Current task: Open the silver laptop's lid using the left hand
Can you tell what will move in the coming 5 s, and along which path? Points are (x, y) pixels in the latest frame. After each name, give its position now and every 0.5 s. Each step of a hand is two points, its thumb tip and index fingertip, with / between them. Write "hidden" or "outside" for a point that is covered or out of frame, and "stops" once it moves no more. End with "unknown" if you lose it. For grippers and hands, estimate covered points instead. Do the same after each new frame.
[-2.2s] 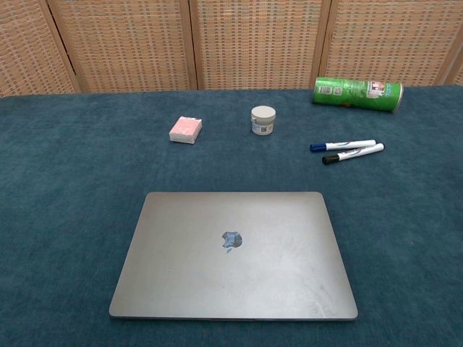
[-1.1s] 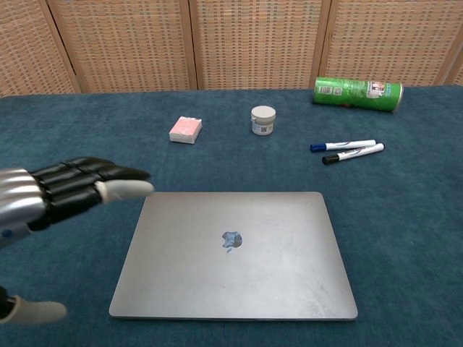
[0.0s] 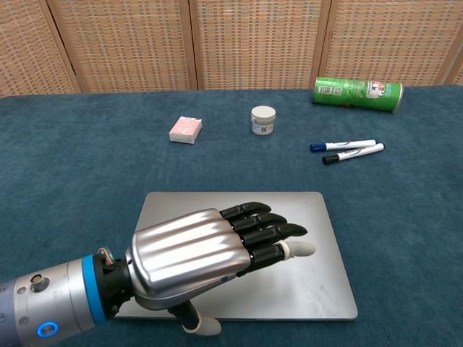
silver laptop: (234, 252) (234, 252) (235, 241) (236, 227) (236, 200) (234, 186) (231, 183) (229, 182) stops
left robot hand: (219, 329)/(313, 249) (234, 328)/(318, 244) (247, 309)/(316, 239) (249, 282)/(312, 228) (245, 220)/(297, 166) (240, 189)/(282, 132) (237, 182)/(276, 126) (234, 176)/(271, 119) (231, 169)/(267, 112) (225, 162)/(261, 105) (216, 152)/(252, 94)
right robot hand: outside outside outside outside outside outside (449, 184)/(428, 180) (409, 216)/(359, 213) (369, 218)/(318, 211) (355, 226)/(308, 216) (352, 231)/(306, 221)

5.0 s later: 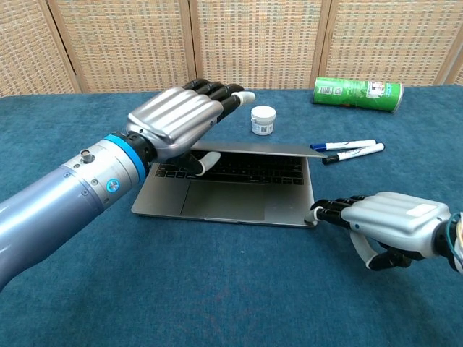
silver laptop: (228, 180) (229, 166) (229, 153) (228, 145) (229, 140) (230, 136) stops
left robot hand: (218, 154)/(253, 96) (199, 117)/(229, 62) (192, 91)/(218, 37) (188, 74)/(212, 21) (187, 61)/(208, 8) (184, 54)/(202, 0) (179, 55)/(196, 0) (180, 51)/(193, 0) (179, 46)/(189, 0) (171, 24)/(180, 0) (165, 4)/(174, 0)
right robot hand: (352, 231)/(306, 220) (353, 231)/(307, 222) (344, 227)/(302, 222) (338, 223)/(299, 221) (336, 220)/(299, 221) (334, 221)/(298, 221) (333, 220)/(297, 220) (337, 216)/(301, 219) (339, 216)/(302, 220) (364, 171)/(319, 174) (386, 129)/(334, 132)

